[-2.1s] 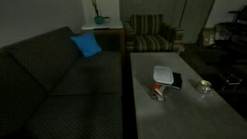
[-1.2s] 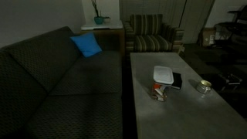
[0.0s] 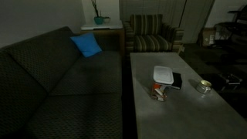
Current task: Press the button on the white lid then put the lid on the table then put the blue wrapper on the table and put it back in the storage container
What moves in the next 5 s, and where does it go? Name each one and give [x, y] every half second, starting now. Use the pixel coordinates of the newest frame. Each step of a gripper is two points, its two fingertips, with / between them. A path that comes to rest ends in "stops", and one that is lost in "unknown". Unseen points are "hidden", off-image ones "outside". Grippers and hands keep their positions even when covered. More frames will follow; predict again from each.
gripper: outside outside outside [241, 15]/[218, 20] [231, 19]/[210, 24] [207, 27]/[194, 32] [191, 37]/[181, 40] [184, 40]/[176, 45] [178, 51]/[172, 56] [173, 58]/[165, 63] [167, 62]/[158, 66]

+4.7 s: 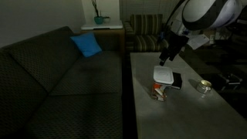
gripper: [170, 60]/[162, 65] [167, 62]/[158, 66] [168, 65]/[159, 70] [166, 72]/[160, 75] [162, 72]/[161, 72] [163, 74]/[163, 74] [165, 75]/[165, 75] [165, 74]/[165, 74] [164, 74]/[164, 74] [164, 72]/[164, 72] [162, 70]/[162, 70]

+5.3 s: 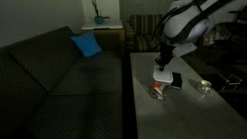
gripper: [161, 70]/[161, 70] [160, 71]/[160, 71] [161, 71]/[161, 72] [163, 73]/[163, 73] [163, 73]/[163, 73] [163, 73]/[163, 73] [163, 71]/[162, 72] [161, 67]/[161, 68] [164, 68]/[160, 71] [168, 65]/[159, 70] [167, 67]/[159, 72]

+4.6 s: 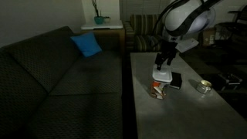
white lid: [162, 73] [162, 73] [162, 73] [162, 72] [160, 70] [159, 69] [167, 75] [181, 86] [189, 97] [183, 99] [178, 96]
gripper: [168, 65]/[159, 70] [167, 68]/[158, 73] [164, 69]/[159, 72] [163, 69]/[159, 72] [161, 68]/[156, 71] [160, 65]/[155, 67] [167, 69]/[162, 72] [183, 79]/[178, 82] [190, 91]/[184, 95] [187, 96]/[180, 98] [180, 92]/[173, 93]

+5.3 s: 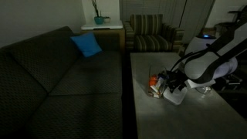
clear storage container: [157, 82] [155, 82] [151, 82] stops
blue wrapper: [161, 78] [160, 78] [157, 79] stops
gripper: [178, 90]/[172, 92] [178, 88]/[168, 90] [174, 81]/[163, 84] [174, 67]/[163, 71] [167, 60]/[160, 66] [161, 59]/[156, 67] [155, 63]/[150, 70] [152, 67]/[147, 72] [154, 69]/[149, 75] [152, 71]/[148, 77] [155, 72]/[151, 78]

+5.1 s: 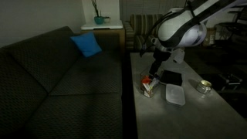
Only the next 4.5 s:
clear storage container: [150, 82] [150, 82] [150, 82] [150, 82] [150, 82] [150, 82] [149, 83] [150, 83] [156, 84] [159, 84]
blue wrapper: [156, 79] [156, 80] [156, 80] [156, 80] [156, 80] [156, 80] [155, 81] [156, 82] [162, 84] [164, 83]
gripper: [155, 72]/[151, 78] [156, 74]/[151, 80] [156, 73]/[150, 80] [156, 73]/[150, 80] [155, 72]/[150, 79] [153, 73]/[149, 79] [152, 74]/[148, 80] [156, 78]/[153, 84] [163, 79]/[160, 85] [163, 78]/[160, 85]

